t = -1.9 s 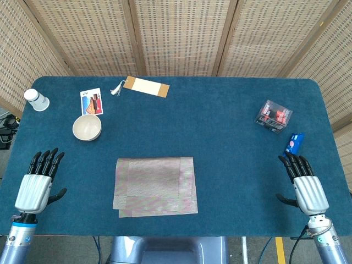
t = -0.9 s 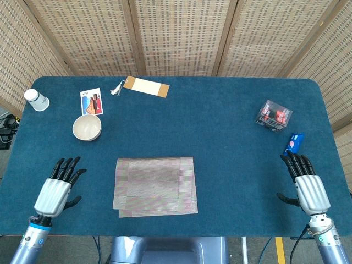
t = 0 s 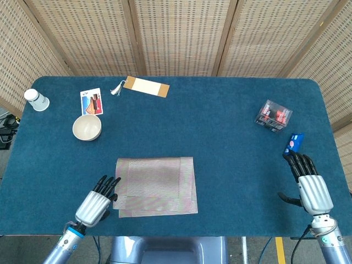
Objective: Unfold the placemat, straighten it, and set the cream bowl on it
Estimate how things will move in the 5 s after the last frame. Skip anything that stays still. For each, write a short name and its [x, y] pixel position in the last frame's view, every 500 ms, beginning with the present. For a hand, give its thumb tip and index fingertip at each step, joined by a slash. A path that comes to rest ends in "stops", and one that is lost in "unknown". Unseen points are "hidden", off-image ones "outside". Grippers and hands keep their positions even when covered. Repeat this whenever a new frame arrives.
woven beige placemat: [156, 186] [156, 186] [156, 186] [156, 186] [156, 186] [157, 186] [156, 186] [156, 183] [156, 180] [155, 176] [156, 168]
left robot hand: [109, 212]/[116, 199] [113, 210]/[117, 201] [112, 208]/[115, 202] [114, 208]/[117, 202] [115, 207]/[117, 202] [115, 205]/[117, 202] [114, 192]/[116, 189] [113, 157]/[115, 152] [119, 131]/[121, 124] [115, 119]/[116, 114] [110, 123]/[112, 100]
right robot hand: [278, 193]/[283, 155] [279, 193]/[285, 155] [279, 193]/[285, 155] [279, 193]/[285, 155] [278, 194]/[283, 155] [278, 194]/[283, 155] [279, 194]/[285, 155] [285, 189]/[295, 150] [290, 186]/[300, 146] [293, 184]/[304, 145] [293, 184]/[304, 145]

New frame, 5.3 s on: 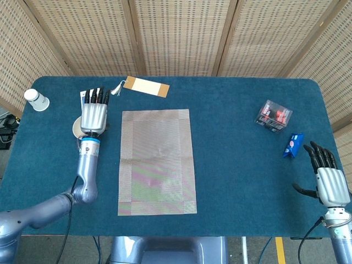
left robot hand: [107, 127]/[109, 91] [74, 154]/[70, 116] [52, 193]/[44, 156] [48, 192]/[39, 155] [47, 190]/[37, 153] [48, 190]/[39, 153] [49, 190]/[40, 153] stops
right robot hand: [293, 184]/[304, 145] [287, 190]/[294, 151] [277, 197]/[276, 160] [243, 208]/[235, 174] [211, 216]/[198, 185] [198, 217]/[183, 187] [195, 215]/[181, 186] [191, 214]/[179, 184] [187, 211]/[176, 188] [185, 206]/[182, 194] [189, 206]/[186, 196]

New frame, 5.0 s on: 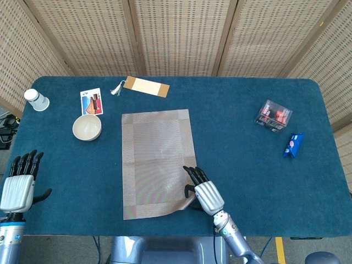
woven beige placemat: [159, 164] [165, 167] [178, 166] [197, 164] [206, 161] [208, 164] stops
left robot hand: [51, 189]/[43, 153] [52, 190]/[45, 153] [53, 190]/[45, 153] [53, 190]/[47, 154] [54, 190]/[47, 153] [56, 188]/[50, 152] [73, 178]/[71, 141] [107, 159]/[116, 125] [134, 154]/[149, 124] [143, 153]/[157, 128] [152, 153]/[163, 130]
right robot hand: [189, 206]/[186, 196] [203, 203]/[201, 195] [224, 191]/[222, 182] [250, 176]/[248, 168] [262, 165]/[262, 152] [277, 168]/[282, 136] [286, 176]/[295, 144] [291, 177]/[304, 142] [296, 175]/[312, 140] [298, 174]/[314, 139] [299, 173]/[317, 138]

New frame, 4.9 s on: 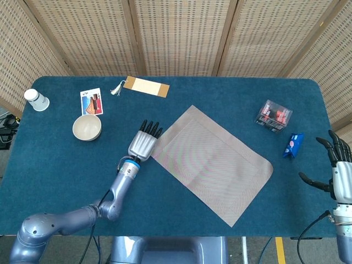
woven beige placemat: [208, 164] [210, 164] [210, 164] [209, 164] [204, 165] [196, 170] [189, 177] [184, 183] [181, 186] stops
left robot hand: [151, 153]/[162, 129] [155, 151]/[164, 132] [157, 148]/[163, 136] [156, 149]/[162, 139] [150, 156]/[155, 144] [138, 171]/[144, 162] [131, 189]/[137, 180] [128, 203]/[134, 196] [124, 209]/[132, 198] [109, 197]/[125, 171] [90, 160]/[96, 138]
right robot hand: [299, 173]/[316, 138] [300, 172]/[318, 137] [298, 173]/[314, 138] [296, 175]/[311, 140] [293, 176]/[307, 142] [289, 180]/[300, 146] [284, 184]/[293, 150] [280, 187]/[288, 153] [279, 189]/[287, 154] stops

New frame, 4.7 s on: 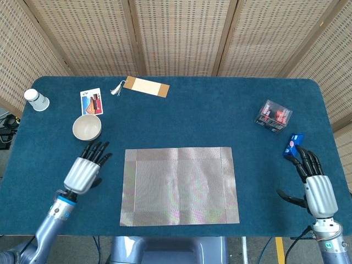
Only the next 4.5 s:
cream bowl: [87, 128] [87, 128] [87, 128] [87, 128] [95, 128] [101, 129] [131, 141] [164, 162] [175, 175] [175, 180]
left robot hand: [101, 179]/[112, 154] [83, 148]/[86, 128] [83, 144]/[86, 129] [85, 140]/[87, 132] [89, 139]/[91, 132] [94, 141]/[96, 135] [120, 155]/[124, 148] [152, 174]/[157, 167] [164, 184]/[169, 177] [151, 186]/[162, 165]

